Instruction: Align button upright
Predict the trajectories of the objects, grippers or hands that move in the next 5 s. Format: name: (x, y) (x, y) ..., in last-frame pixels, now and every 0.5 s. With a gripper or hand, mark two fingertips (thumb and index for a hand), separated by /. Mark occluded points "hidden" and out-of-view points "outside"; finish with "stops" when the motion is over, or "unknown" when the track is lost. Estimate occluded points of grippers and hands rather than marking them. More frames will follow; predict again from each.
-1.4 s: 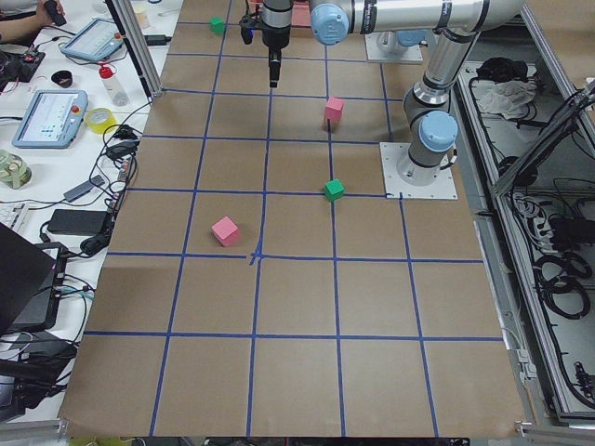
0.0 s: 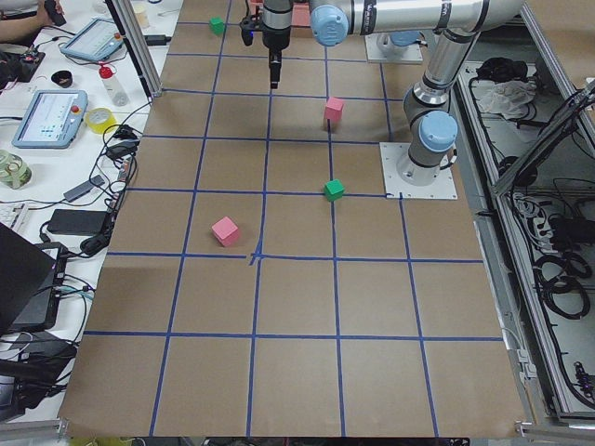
robot's right gripper: outside outside outside (281, 7)/outside (282, 12)/(284, 3) (283, 15)/(285, 6) (283, 15)/(285, 6) (283, 15)/(283, 5) (284, 15)/(282, 6) (283, 15)/(283, 10) (282, 9)/(282, 6)

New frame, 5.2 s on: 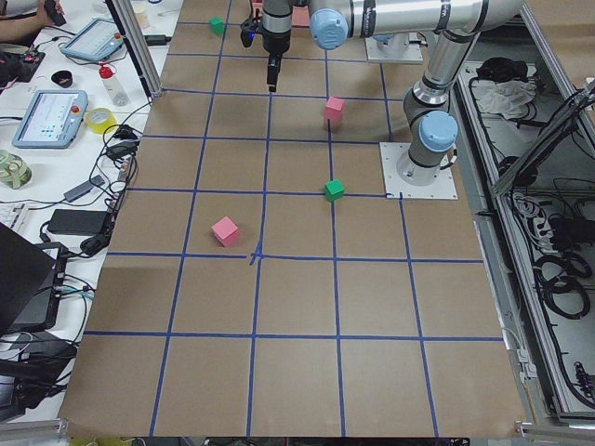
robot's left gripper: (273, 92)/(277, 74) (274, 93)/(277, 74) (274, 93)/(277, 75) (274, 93)/(277, 75) (274, 93)/(277, 75) (274, 93)/(277, 75) (274, 93)/(277, 75) (273, 94)/(277, 75) (273, 94)/(276, 76) (275, 93)/(278, 74) (264, 100)/(267, 82)
robot's right gripper: (280, 1)/outside outside outside (261, 44)/(261, 39) (266, 84)/(266, 79) (275, 100)/(275, 95) (279, 102)/(279, 97) (282, 103)/(281, 97) (277, 92)/(275, 78) (275, 42)/(274, 30) outside

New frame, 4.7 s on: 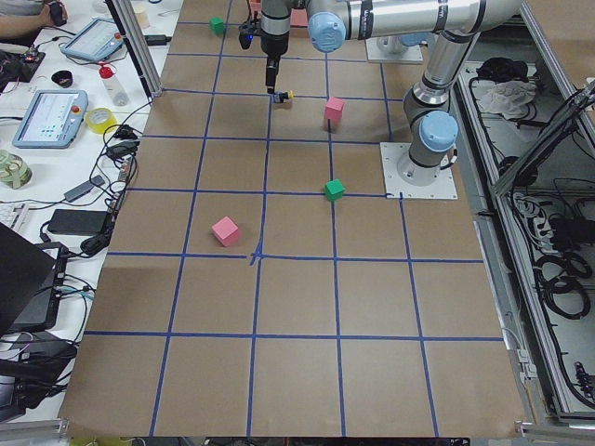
yellow-capped push button: (283, 97) (283, 97) (283, 97) (283, 97) (283, 97) (283, 97) (283, 97) (283, 97) (282, 95) (281, 89) (281, 83)
human hand: (55, 22)/(66, 17) (56, 22)/(65, 16) (57, 22)/(64, 14) (58, 22)/(63, 13) (62, 23)/(71, 14) (67, 24)/(79, 14) (72, 24)/(83, 15) (75, 23)/(82, 16) (77, 21)/(82, 15) outside outside
robot's left gripper: (271, 94)/(274, 76) (264, 106)/(267, 88) (263, 96)/(265, 78) (273, 94)/(273, 75) (284, 99)/(283, 83) (286, 102)/(285, 88) (284, 103)/(283, 89) (284, 103)/(283, 91) (285, 100)/(284, 95) (284, 89)/(282, 84) (288, 82)/(283, 77)
robot's right gripper: (277, 18)/(277, 6) outside outside stops

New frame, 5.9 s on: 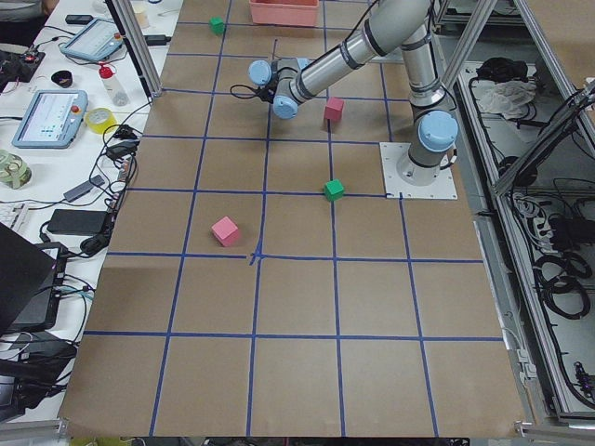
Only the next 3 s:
robot's left gripper: (289, 81)/(283, 78) (287, 89)/(281, 87) (284, 89)/(266, 83) (274, 100)/(257, 88) (259, 104)/(254, 87) (261, 94)/(257, 77) (264, 76)/(264, 56)

